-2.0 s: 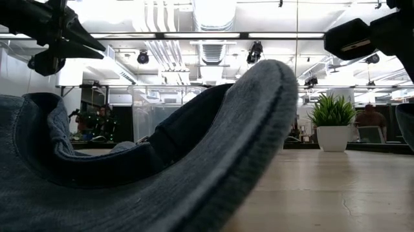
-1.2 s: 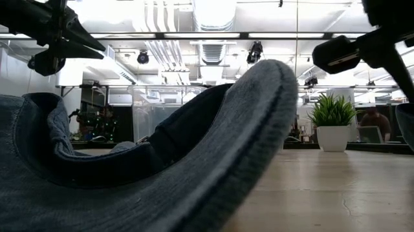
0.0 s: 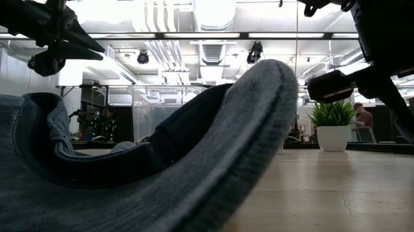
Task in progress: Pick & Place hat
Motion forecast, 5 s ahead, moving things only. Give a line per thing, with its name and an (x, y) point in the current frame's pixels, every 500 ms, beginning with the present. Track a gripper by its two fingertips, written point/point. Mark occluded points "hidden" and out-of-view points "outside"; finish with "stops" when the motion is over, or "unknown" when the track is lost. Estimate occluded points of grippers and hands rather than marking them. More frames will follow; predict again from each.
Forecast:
dark blue baseball cap: (408, 132) (410, 134) (406, 137) (370, 144) (303, 127) (230, 73) (209, 37) (201, 34) (193, 30) (194, 32) (197, 34)
robot's left gripper: (103, 62)/(105, 57) (103, 62)/(105, 57) (102, 62)/(104, 57) (104, 59)/(106, 54) (107, 53)/(109, 47) (109, 47)/(111, 41) (113, 33)/(114, 25) (122, 23)/(123, 15) (128, 15)/(128, 7) outside (134, 0)/outside
robot's right gripper: outside outside outside (332, 122)/(330, 122) (266, 80)/(266, 80) (240, 36)/(239, 36) (222, 4)/(222, 4) (220, 6)/(220, 6) (216, 4)/(216, 4) (218, 6)/(218, 6) (220, 8)/(220, 8)

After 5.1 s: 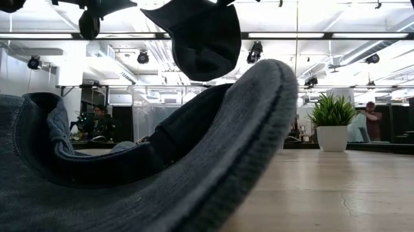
dark blue baseball cap: (197, 35) (196, 33) (194, 32) (193, 30) (192, 24) (191, 21) (190, 20) (189, 19) (186, 18) (180, 21) (174, 26)
robot's left gripper: (135, 3)/outside (142, 7)/outside outside (139, 1)/outside (140, 8)/(141, 0) (139, 16)/outside (142, 11)/outside (145, 15)/outside (149, 19)/(158, 1) (153, 14)/(156, 8) (152, 10)/(152, 10)
robot's right gripper: (220, 8)/(220, 8) (214, 3)/(214, 3) (216, 6)/(216, 6) (215, 1)/(215, 1) outside outside outside outside outside outside outside

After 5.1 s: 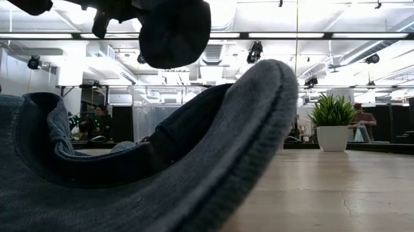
dark blue baseball cap: (173, 27) (176, 42) (178, 59) (177, 80) (174, 99) (176, 108) (176, 114) (176, 115) (175, 118) (174, 123) (174, 124)
robot's left gripper: (148, 11)/(148, 11) (152, 22)/(152, 22) (163, 45)/(164, 45) (158, 67)/(158, 67) (160, 85)/(160, 85) (161, 98)/(162, 97) (161, 98)/(162, 97) (160, 99)/(161, 98) (158, 100)/(164, 97) (168, 76)/(175, 71) (171, 35)/(177, 25)

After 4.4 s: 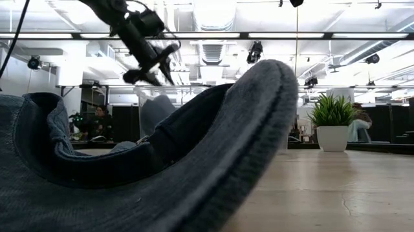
robot's left gripper: (164, 89)/(171, 84) (170, 43)/(176, 36) (153, 36)/(161, 24) (116, 41)/(121, 30) (92, 55)/(78, 47) (59, 86)/(31, 78) (36, 106)/(2, 96) (19, 136)/outside outside outside outside

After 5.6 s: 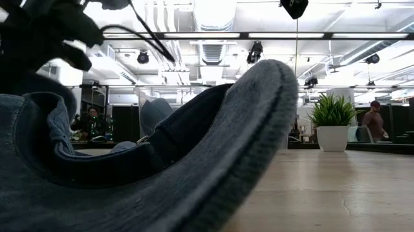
dark blue baseball cap: (32, 108) (99, 61) (165, 14) (186, 49) (186, 81) (181, 94) (180, 101) (179, 105) (179, 106) (176, 111) (174, 116)
robot's left gripper: (14, 81)/(13, 80) (94, 34)/(94, 33) (156, 3)/(156, 3) (168, 44)/(169, 43) (163, 74)/(163, 74) (158, 80)/(158, 80) (159, 88)/(160, 88) (160, 88)/(161, 87) (160, 88)/(162, 87) (160, 81)/(167, 76) (154, 61)/(162, 54)

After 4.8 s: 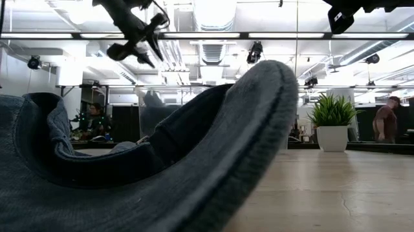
blue denim baseball cap: (139, 161) (139, 161) (139, 161) (139, 161) (139, 161) (139, 161) (139, 161) (114, 158) (119, 163) (135, 128) (152, 84)
robot's left gripper: (154, 66)/(161, 61) (159, 8)/outside outside outside outside outside/(22, 45) outside/(26, 92) outside/(18, 145) (34, 137)/(35, 136) (64, 27)/(64, 27) (125, 4)/(126, 4)

